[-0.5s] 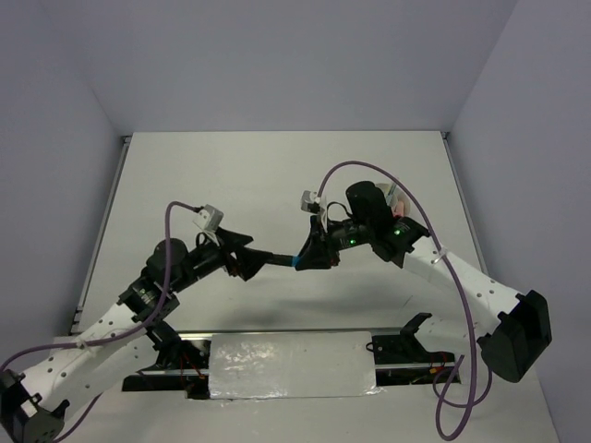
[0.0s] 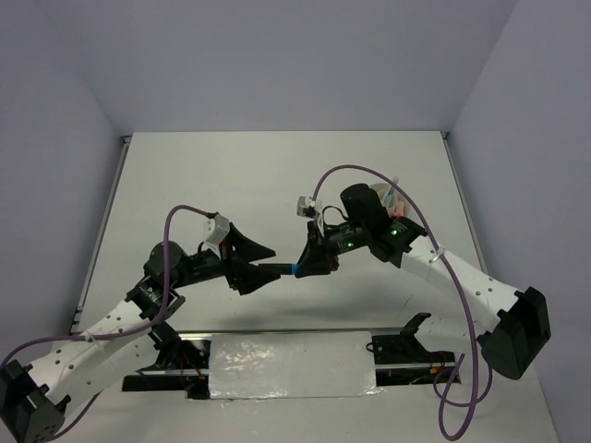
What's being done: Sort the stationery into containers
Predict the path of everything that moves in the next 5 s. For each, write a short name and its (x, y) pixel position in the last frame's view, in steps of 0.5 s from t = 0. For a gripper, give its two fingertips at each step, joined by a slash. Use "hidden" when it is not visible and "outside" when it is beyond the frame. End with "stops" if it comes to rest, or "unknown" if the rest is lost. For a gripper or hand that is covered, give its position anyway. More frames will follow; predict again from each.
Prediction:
black highlighter with blue cap: (284, 269) (285, 262) (286, 255) (284, 249) (281, 244) (277, 239) (320, 210) (374, 210) (387, 215) (388, 219) (391, 221)
robot's left gripper: (275, 253)/(280, 273) (279, 261)/(281, 270) (281, 260)/(282, 264) (279, 249)/(279, 252) (269, 241)/(269, 244) (270, 241)/(270, 243) (251, 211)/(272, 210) (213, 229)/(245, 224) (199, 239)/(233, 243) (202, 240)/(235, 245) (203, 240)/(236, 246)
robot's right gripper: (295, 273)/(295, 270) (298, 271)/(297, 266) (294, 268)/(294, 252) (298, 231)/(301, 217) (298, 236)/(297, 224) (289, 231)/(289, 231) (317, 212)/(319, 210) (391, 203)/(395, 204) (394, 211)/(398, 213) (391, 211)/(394, 213) (389, 216)/(399, 221)

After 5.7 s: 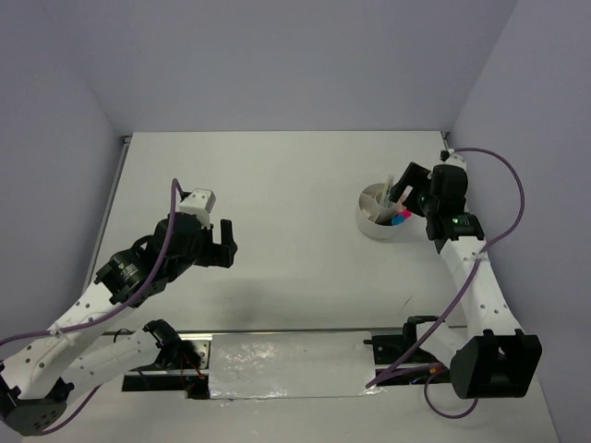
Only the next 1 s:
robot's left gripper: (202, 240)/(235, 245) (152, 219)/(187, 208) (110, 229)/(146, 211)
robot's right gripper: (393, 189)/(418, 201) (412, 183)/(447, 191) (423, 218)/(461, 221)

